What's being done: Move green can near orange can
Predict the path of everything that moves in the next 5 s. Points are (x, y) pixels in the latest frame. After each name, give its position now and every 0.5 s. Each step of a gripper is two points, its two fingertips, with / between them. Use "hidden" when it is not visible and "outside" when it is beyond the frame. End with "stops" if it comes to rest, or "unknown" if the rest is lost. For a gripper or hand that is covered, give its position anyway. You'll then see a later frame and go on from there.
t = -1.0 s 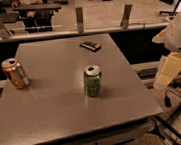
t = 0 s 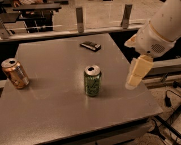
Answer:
green soda can: (92, 81) (92, 81) (92, 81) (92, 81) (92, 81) (89, 79) (83, 72) (66, 68) (49, 63) (43, 67) (37, 71)
robot gripper: (129, 88)/(125, 44) (114, 91)/(110, 49) (102, 96)/(96, 54) (98, 98)/(92, 56) (93, 91)/(90, 62) (87, 82)/(86, 65) (81, 75)/(79, 59) (63, 70)/(62, 55) (46, 65)/(45, 50) (40, 69)/(39, 54) (33, 72)/(32, 57)

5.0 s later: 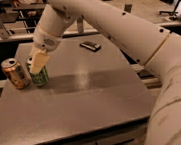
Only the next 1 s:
robot gripper: (33, 72)/(32, 57) (34, 77)/(31, 54) (34, 82)/(30, 51)

